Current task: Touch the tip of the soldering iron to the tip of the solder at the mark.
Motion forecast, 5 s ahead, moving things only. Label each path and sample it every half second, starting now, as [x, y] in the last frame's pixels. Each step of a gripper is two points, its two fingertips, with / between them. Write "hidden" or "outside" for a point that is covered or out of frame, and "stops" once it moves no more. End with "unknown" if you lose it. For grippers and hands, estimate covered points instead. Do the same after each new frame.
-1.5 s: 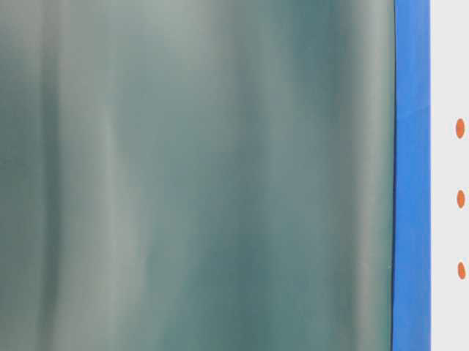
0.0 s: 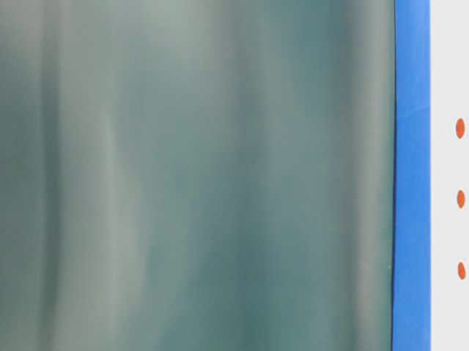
red-handled soldering iron: hidden hidden hidden hidden hidden hidden [441, 38] [396, 72] [391, 80] stops
yellow solder wire: hidden hidden hidden hidden hidden hidden hidden [415, 300] [417, 306] [442, 329] [462, 319]
left gripper: outside outside outside outside outside outside outside [405, 347]/[401, 341] [409, 344]/[405, 339] [435, 350]/[432, 349] [453, 350]/[450, 350]
right gripper: outside outside outside outside outside outside outside [405, 41]/[397, 37] [402, 52]/[394, 48] stops

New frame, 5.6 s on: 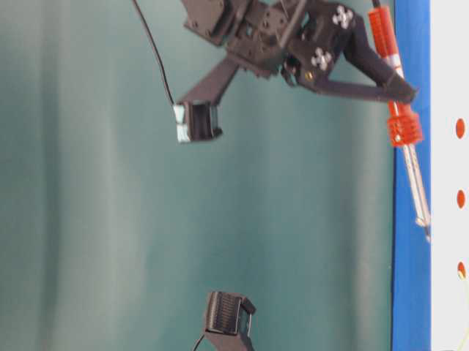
red-handled soldering iron: [402, 116] [410, 125] [418, 134] [427, 143] [427, 143] [427, 143] [427, 143] [427, 143] [427, 143] [421, 137] [387, 101]
yellow solder wire: [468, 314] [468, 313] [468, 312] [468, 311] [467, 314] [467, 313] [467, 313] [443, 318] [413, 323] [387, 329] [384, 335]
right gripper: [413, 96]/[405, 93] [422, 106]/[414, 103] [431, 115]/[423, 113] [440, 125]/[432, 123] [440, 125]/[432, 123] [440, 125]/[432, 123] [440, 125]/[432, 123] [440, 125]/[432, 123] [440, 125]/[432, 123] [434, 117]/[425, 115] [398, 74]/[389, 71]

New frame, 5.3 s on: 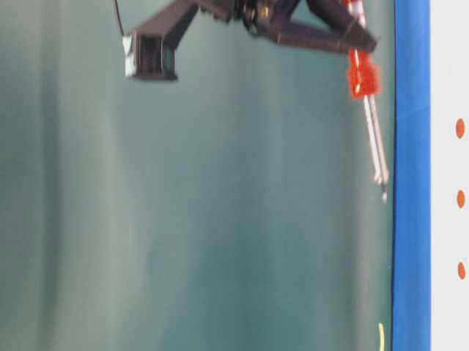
red-handled soldering iron: [365, 78] [361, 60] [370, 60] [376, 61] [394, 62] [408, 68] [421, 75] [432, 80] stops
yellow solder wire: [382, 338] [391, 326] [411, 307] [422, 281] [433, 286] stops
left gripper: outside outside [426, 305]/[422, 296] [441, 271]/[438, 263] [452, 278]/[449, 269] stops
right gripper: [374, 46]/[366, 43] [371, 21]/[363, 18] [380, 22]/[372, 19] [387, 24]/[379, 21] [404, 25]/[396, 22] [418, 33]/[409, 31] [431, 42]/[423, 40] [443, 49]/[434, 47] stops

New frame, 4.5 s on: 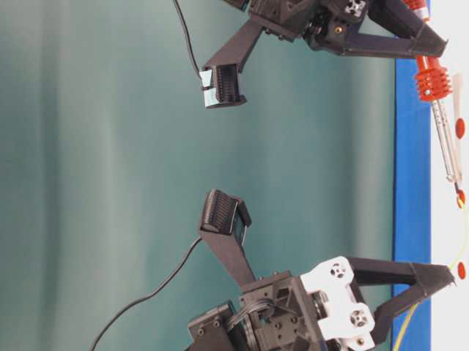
red-handled soldering iron: [432, 80] [432, 80] [432, 80] [432, 80] [388, 63] [376, 42] [388, 41] [388, 41] [404, 41] [432, 40] [443, 41]
yellow solder wire: [435, 287] [434, 287] [408, 306] [392, 300] [392, 300] [390, 297] [368, 268] [406, 236] [419, 225] stops
left gripper: [454, 279]/[450, 270] [453, 279]/[449, 271] [425, 302]/[421, 294] [382, 345]/[377, 337] [381, 346]/[377, 338] [380, 341]/[375, 333] [381, 266]/[376, 258] [433, 215]/[429, 207] [451, 197]/[448, 189] stops
right gripper: [443, 49]/[435, 47] [443, 49]/[435, 47] [443, 49]/[435, 47] [443, 49]/[434, 46] [399, 29]/[391, 26] outside outside outside outside outside outside

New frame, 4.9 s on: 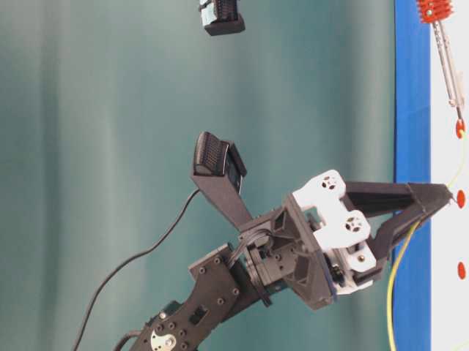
red-handled soldering iron: [443, 41] [443, 42] [443, 42] [443, 42] [443, 42] [443, 42] [443, 42] [443, 42] [411, 43] [375, 43] [356, 42]
yellow solder wire: [419, 225] [417, 224] [417, 224] [417, 224] [417, 224] [403, 234] [383, 248] [364, 263] [358, 277] [355, 289] [352, 294]
left gripper: [451, 197]/[448, 189] [449, 197]/[446, 188] [449, 197]/[446, 188] [449, 196]/[446, 187] [449, 196]/[446, 187] [430, 212]/[426, 203] [403, 234]/[399, 225] [377, 256]/[372, 247] [360, 299]/[356, 290] [349, 338]/[343, 329] [347, 343]/[340, 336]

